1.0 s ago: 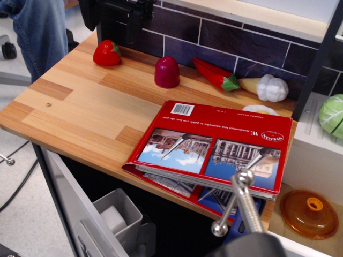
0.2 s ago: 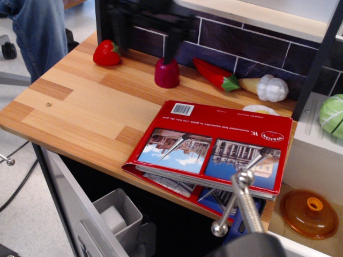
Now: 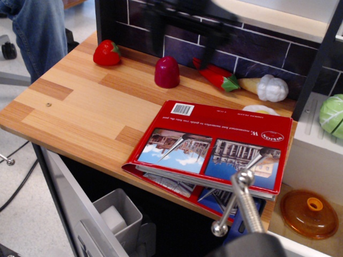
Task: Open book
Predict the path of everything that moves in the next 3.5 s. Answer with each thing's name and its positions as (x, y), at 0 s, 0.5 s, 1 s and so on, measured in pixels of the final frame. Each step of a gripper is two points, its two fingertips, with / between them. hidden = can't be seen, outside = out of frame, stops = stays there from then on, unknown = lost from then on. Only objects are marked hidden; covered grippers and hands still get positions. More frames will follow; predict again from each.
red spiral-bound book: (211, 152) (211, 152) (211, 155) (210, 154) (208, 153) (202, 142) (169, 126) (143, 137)
black robot gripper: (157, 53)/(203, 69) (225, 119)/(267, 142) (250, 150)/(286, 173) (244, 152)/(280, 178) (237, 154)/(273, 183) (193, 66)/(229, 98) (73, 9)/(110, 43) (6, 0)/(39, 28)

